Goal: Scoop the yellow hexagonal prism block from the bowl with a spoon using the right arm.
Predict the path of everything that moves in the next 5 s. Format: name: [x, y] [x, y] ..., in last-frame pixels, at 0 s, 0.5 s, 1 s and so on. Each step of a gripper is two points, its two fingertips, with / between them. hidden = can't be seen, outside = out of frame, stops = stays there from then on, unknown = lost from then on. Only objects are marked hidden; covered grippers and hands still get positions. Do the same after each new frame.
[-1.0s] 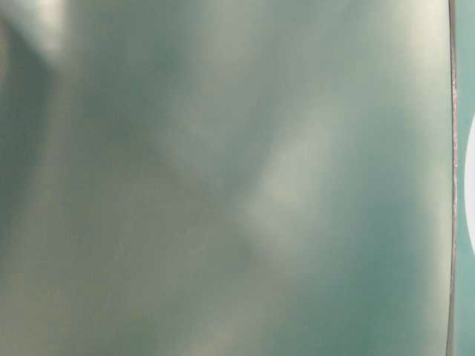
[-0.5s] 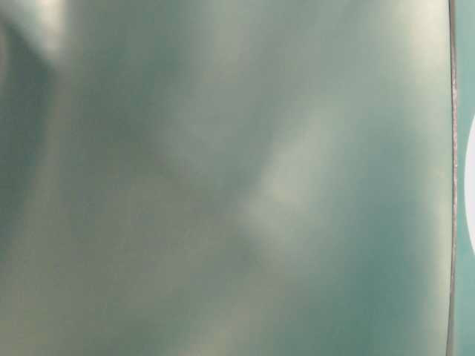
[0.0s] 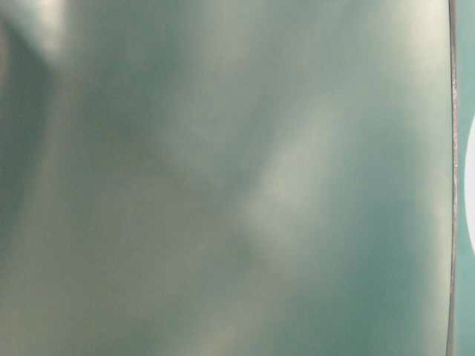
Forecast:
robot's right gripper: outside outside outside/[422, 11] outside outside outside outside outside outside outside/[435, 4] [403, 65]/[409, 69]

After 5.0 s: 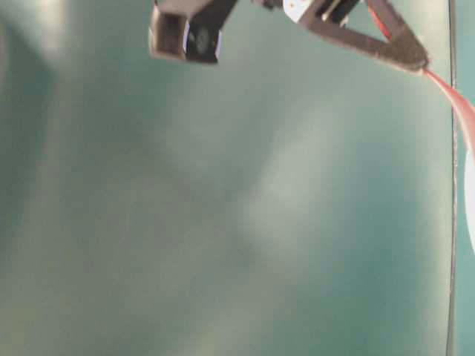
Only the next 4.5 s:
red plastic spoon: [448, 91] [463, 99] [450, 52] [463, 73] [459, 101] [449, 115] [438, 123] [442, 154] [387, 162] [317, 145]
yellow hexagonal prism block: hidden hidden hidden hidden hidden hidden hidden [469, 235] [397, 216] [316, 188]
robot's right gripper: [403, 65]/[409, 68] [439, 84]/[442, 85] outside outside outside [472, 145]/[463, 139] [459, 155]/[450, 150] [438, 159]/[431, 154] [361, 136]/[360, 135] [271, 89]/[278, 93]

